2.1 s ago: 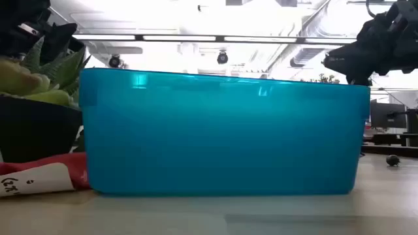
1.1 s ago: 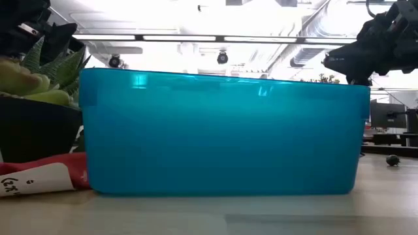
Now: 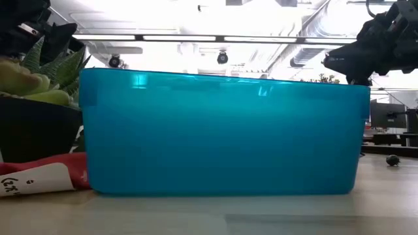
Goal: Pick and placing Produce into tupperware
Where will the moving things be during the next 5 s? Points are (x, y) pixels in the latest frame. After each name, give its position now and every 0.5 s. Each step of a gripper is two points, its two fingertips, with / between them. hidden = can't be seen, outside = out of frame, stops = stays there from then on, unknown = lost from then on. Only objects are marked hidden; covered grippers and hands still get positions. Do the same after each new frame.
robot's right gripper: (328, 56)/(324, 65) (328, 56)/(324, 65) (328, 56)/(324, 65) (327, 54)/(326, 66) (322, 51)/(322, 63) (326, 19)/(325, 20) (320, 31)/(320, 31) (332, 69)/(332, 70) (354, 96)/(355, 97) (363, 85)/(364, 85) (387, 96)/(388, 97)

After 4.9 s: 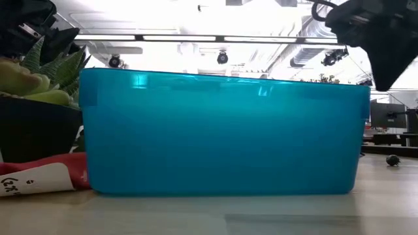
robot's right gripper: (383, 93)/(384, 93) (407, 101)/(409, 101) outside outside (417, 111)/outside (377, 118)/(383, 118) (380, 129)/(385, 129) (372, 133)/(376, 132) (378, 133)/(382, 133) (370, 131)/(374, 132) (358, 131)/(361, 132)

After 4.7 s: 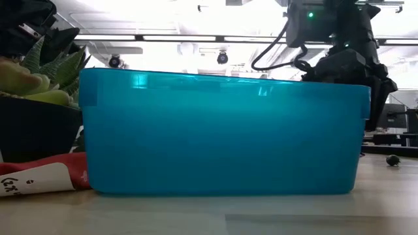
robot's right gripper: (365, 131)/(368, 132) (355, 131)/(359, 132) (373, 147)/(377, 148) (369, 147)/(373, 149) (368, 149)/(375, 151) (376, 154)/(384, 155) (379, 156)/(387, 157) (380, 157)/(388, 158) (387, 161)/(396, 161) stops

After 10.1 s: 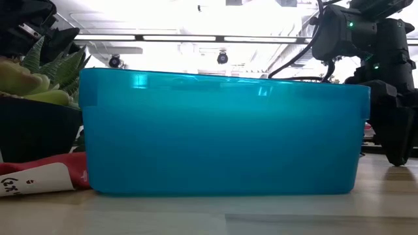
small dark round fruit: (398, 161) (392, 154) hidden hidden (298, 66) (293, 56) hidden hidden hidden hidden hidden
robot's right gripper: (395, 165)/(399, 166) (387, 158)/(392, 159) (353, 127)/(357, 130) (312, 85)/(316, 90) (293, 63)/(297, 70) (276, 27)/(278, 37) outside outside outside outside outside

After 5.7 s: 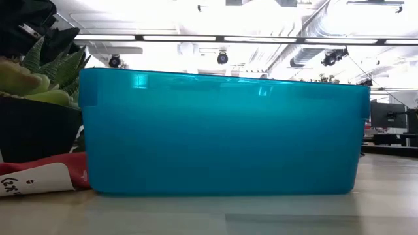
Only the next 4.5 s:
small dark round fruit: hidden (210, 31) (223, 71) (239, 122) (251, 165) (248, 176) stops
robot's right gripper: outside (202, 11)/(203, 20) (225, 48)/(226, 57) (228, 91)/(230, 98) (237, 127)/(239, 133) (240, 126)/(241, 133) (226, 112)/(231, 123) (178, 51)/(187, 66) (175, 12)/(184, 28) (217, 30)/(223, 36)

